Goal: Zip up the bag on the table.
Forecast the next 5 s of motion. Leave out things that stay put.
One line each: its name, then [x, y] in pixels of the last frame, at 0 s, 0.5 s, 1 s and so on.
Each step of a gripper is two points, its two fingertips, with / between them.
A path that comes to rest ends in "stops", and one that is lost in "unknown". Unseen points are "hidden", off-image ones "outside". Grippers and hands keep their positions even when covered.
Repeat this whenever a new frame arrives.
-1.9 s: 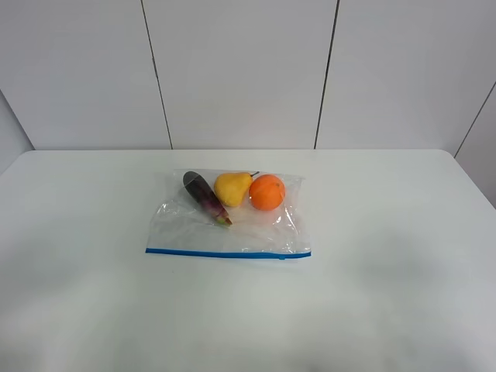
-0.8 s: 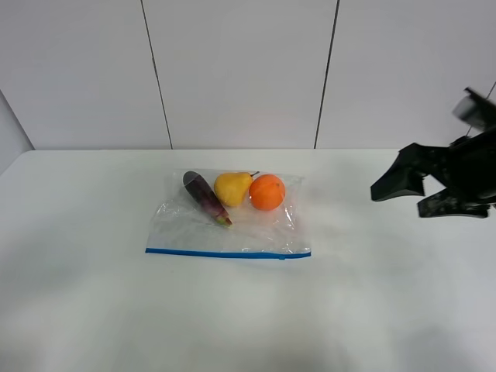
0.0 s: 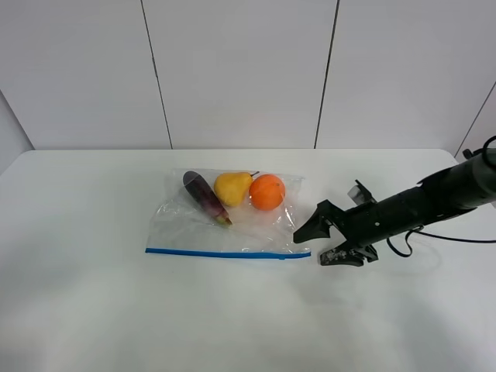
clear zip bag with blue zipper and produce inside: [229, 215] [229, 215] [229, 215] [229, 215] [229, 215] [223, 204] [214, 183] [215, 179] stops
right gripper: [294, 240]/[321, 261] [293, 246]/[310, 259] [294, 249]/[309, 260] [298, 251]/[305, 257] [299, 253]/[303, 257] [291, 233]/[295, 237] [276, 196]/[279, 201] [259, 170]/[261, 175] [261, 176]/[263, 181] [264, 180]/[267, 184] [264, 181]/[267, 185]

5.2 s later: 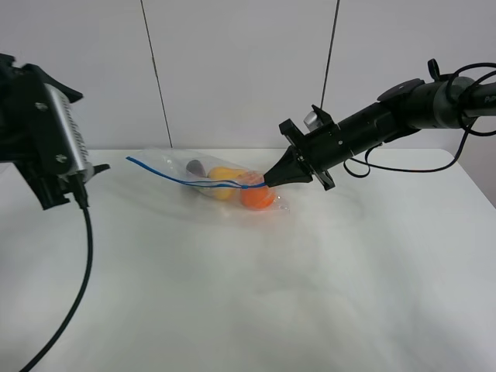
left gripper: [82, 96]/[109, 167] [192, 130]/[203, 196] [231, 152]/[238, 201] [251, 172]/[256, 204] [253, 178]/[258, 199] [252, 175]/[256, 192] [250, 180]/[252, 185] [228, 171]/[230, 176] [179, 154]/[181, 160] [143, 148]/[145, 152] [121, 142]/[125, 150]

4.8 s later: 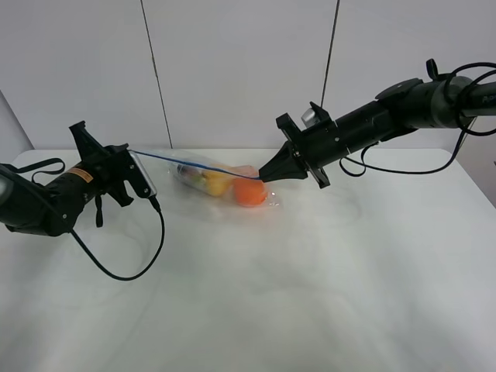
left gripper: [127, 146]/[129, 150] [113, 142]/[120, 153] [94, 147]/[109, 163] [82, 141]/[92, 159] [76, 146]/[86, 160] [70, 150]/[79, 160] [41, 176]/[86, 182] [14, 201]/[72, 206] [0, 252]/[45, 257] outside outside
right gripper: [259, 176]/[262, 181] [263, 180]/[266, 185] [263, 181]/[267, 185] [263, 181]/[267, 185] [263, 181]/[267, 185] [263, 181]/[267, 185] [263, 182]/[267, 186] [264, 184]/[268, 188] stops

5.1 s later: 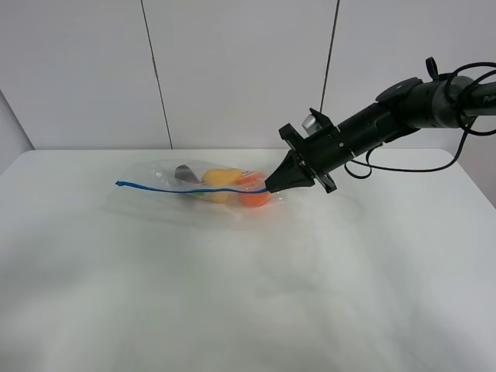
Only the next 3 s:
clear zip bag with blue zipper and produce inside: [205, 184] [202, 211] [201, 215] stops
right gripper: [265, 186]/[269, 191] [263, 187]/[296, 209] [337, 181]/[384, 177] [374, 183]/[426, 181] [412, 221]/[467, 221] [446, 263]/[494, 267] outside

